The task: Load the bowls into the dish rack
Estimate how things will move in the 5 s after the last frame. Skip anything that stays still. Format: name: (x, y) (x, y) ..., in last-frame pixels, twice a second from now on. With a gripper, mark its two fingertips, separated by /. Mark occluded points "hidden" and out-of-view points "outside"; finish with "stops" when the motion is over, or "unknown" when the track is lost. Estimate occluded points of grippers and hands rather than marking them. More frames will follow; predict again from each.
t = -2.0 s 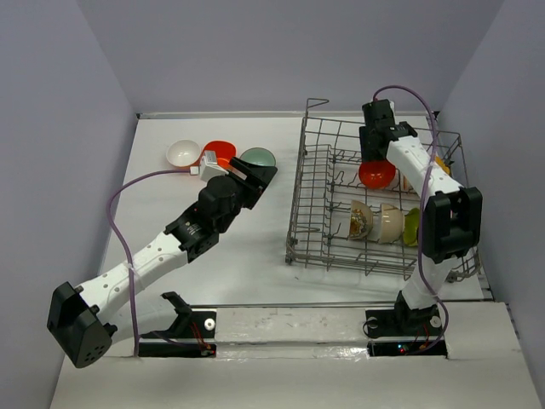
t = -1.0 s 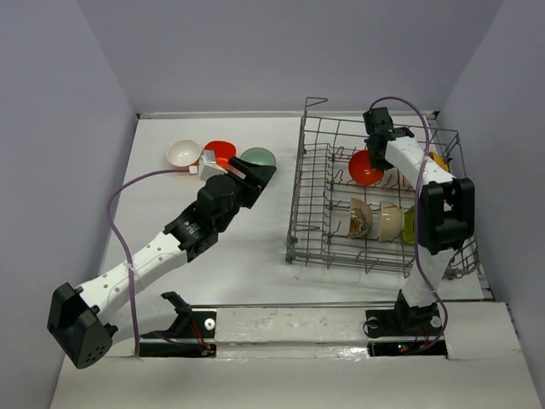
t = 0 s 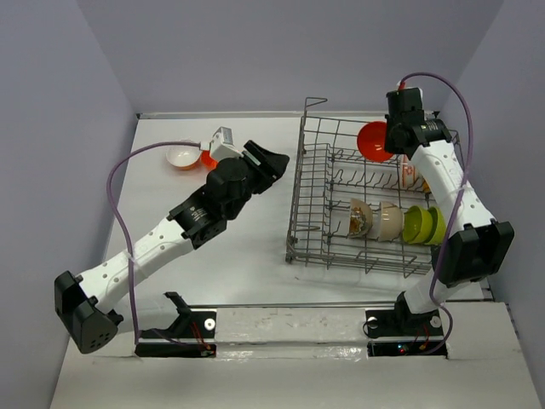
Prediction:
robot's left gripper: (271, 167)/(286, 156) (310, 152)/(333, 150) (329, 151)/(353, 154) (337, 155)/(361, 159) (338, 135)/(365, 138) (332, 126)/(351, 128) (343, 133)/(343, 133) (347, 136)/(347, 136) (351, 140)/(351, 140) (355, 145)/(355, 145) (353, 146)/(353, 146)
robot's right gripper: (398, 147)/(398, 147) (389, 146)/(389, 146) (387, 142)/(387, 142) (386, 145)/(386, 145) (383, 146)/(383, 146) (381, 148)/(381, 148) (380, 147)/(380, 147) (386, 146)/(390, 147) stops

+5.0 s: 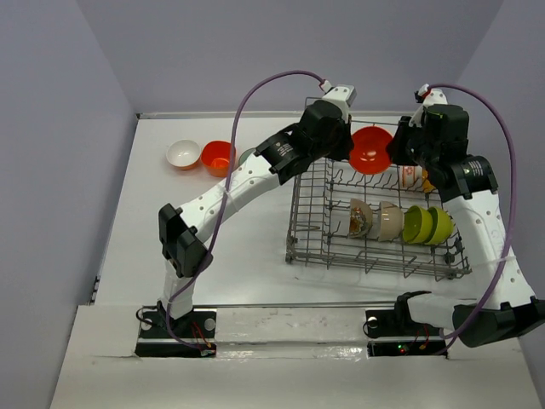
round red-orange bowl: (371, 150) (388, 138) (398, 135) (402, 139) (394, 149) (389, 151) (390, 152) (391, 154) (389, 155) (385, 156) (382, 158)
robot's left gripper: (353, 146)/(353, 146) (339, 141)/(369, 149) (246, 157)/(279, 161) (200, 189)/(234, 189) (201, 191)/(235, 192) (201, 192)/(234, 194) (203, 193)/(236, 195) (205, 194)/(237, 197) stops
robot's right gripper: (389, 145)/(391, 145) (401, 140)/(402, 140) (418, 135)/(418, 136) (412, 135)/(413, 134) (402, 138)/(402, 138) (394, 136)/(394, 136) (395, 140)/(395, 140) (397, 141)/(397, 141) (394, 141)/(395, 141) (390, 143)/(390, 142) (384, 145)/(384, 145)

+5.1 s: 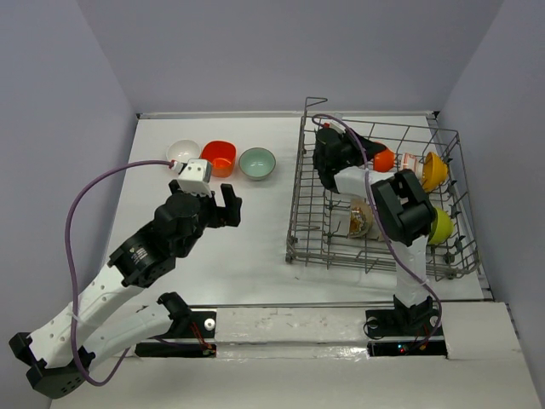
robot's left gripper: (207, 195)/(240, 199) (209, 195)/(241, 199) (209, 195)/(241, 199) (210, 195)/(242, 200) (216, 196)/(248, 201) (220, 176)/(252, 177) (229, 156)/(259, 147) (271, 136)/(299, 120) (310, 133)/(342, 124) (328, 129)/(363, 123) (336, 126)/(374, 122)

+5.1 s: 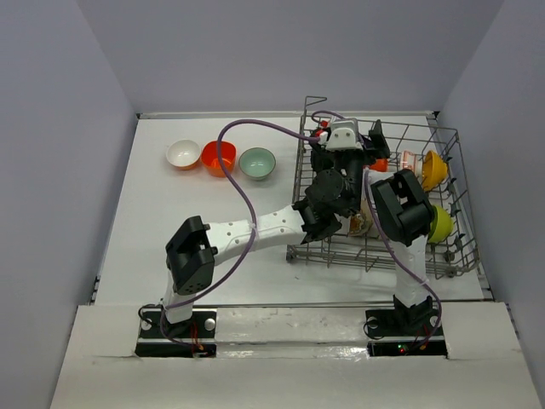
robot's left gripper: (337, 124)/(376, 120) (344, 113)/(386, 109) (345, 110)/(389, 107) (340, 110)/(384, 108) (327, 108)/(371, 104) (313, 115)/(356, 111) (263, 119)/(307, 112) (221, 148)/(262, 140) (200, 170)/(238, 162) (184, 169)/(221, 158) (177, 163)/(208, 149)
robot's right gripper: (376, 151)/(382, 144) (373, 150)/(382, 144) (368, 150)/(380, 144) (363, 148)/(378, 143) (363, 143)/(381, 139) (356, 147)/(375, 143) (352, 146)/(373, 143) (333, 146)/(354, 143) (319, 161)/(338, 157) (318, 168)/(336, 163) (316, 167)/(334, 162)

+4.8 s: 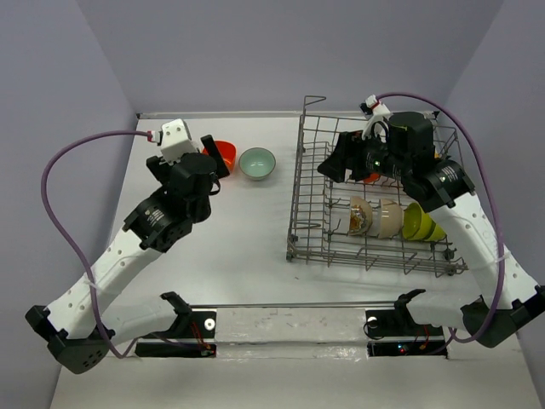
orange bowl with white interior: hidden hidden (183, 155) (183, 155) (183, 155) (183, 155) (183, 155) (183, 156) (180, 159) (171, 137) (206, 136)
robot's left gripper: (178, 166)/(212, 153) (171, 168)/(198, 151) (161, 166)/(181, 145) (169, 166)/(188, 148) (160, 170)/(176, 153) (163, 172)/(178, 155) (166, 168)/(178, 155) (172, 166)/(174, 164) (167, 167)/(168, 167) (156, 148)/(156, 148) (194, 120)/(195, 120)
robot's right gripper: (317, 168)/(334, 163) (319, 166)/(338, 161) (323, 172)/(341, 165) (325, 175)/(344, 169) (324, 177)/(342, 171) (321, 180)/(340, 174) (321, 181)/(340, 175) (319, 181)/(338, 175) (319, 181)/(338, 175) (320, 180)/(339, 174) (328, 168)/(350, 164)

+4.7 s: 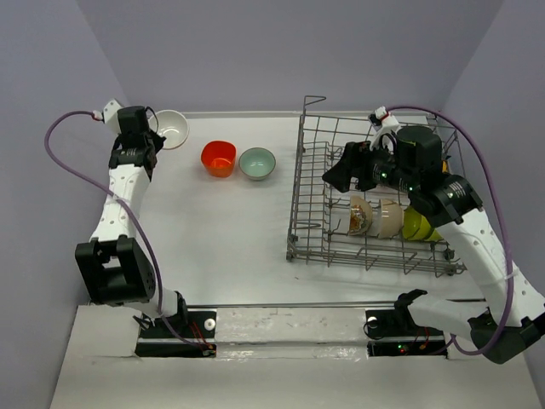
orange bowl with white interior: (169, 130) (232, 141) (294, 152) (335, 157) (339, 157) (344, 147) (358, 142) (368, 135) hidden (358, 138) (354, 139)
robot's left gripper: (154, 142)/(154, 141) (231, 120)/(232, 120) (295, 148)/(296, 148) (312, 148)/(312, 148) (315, 152)/(316, 152) (309, 132)/(333, 134) (300, 126)/(326, 129) (276, 135)/(303, 138) (249, 156)/(274, 161) (232, 162)/(258, 167) (229, 165)/(256, 171)
robot's right gripper: (322, 176)/(342, 171) (334, 161)/(357, 157) (340, 150)/(365, 147) (345, 150)/(365, 149) (353, 153)/(353, 153) (365, 142)/(365, 142) (384, 139)/(384, 139) (389, 127)/(389, 127) (382, 131)/(382, 131) (365, 127)/(365, 127) (362, 126)/(362, 126)

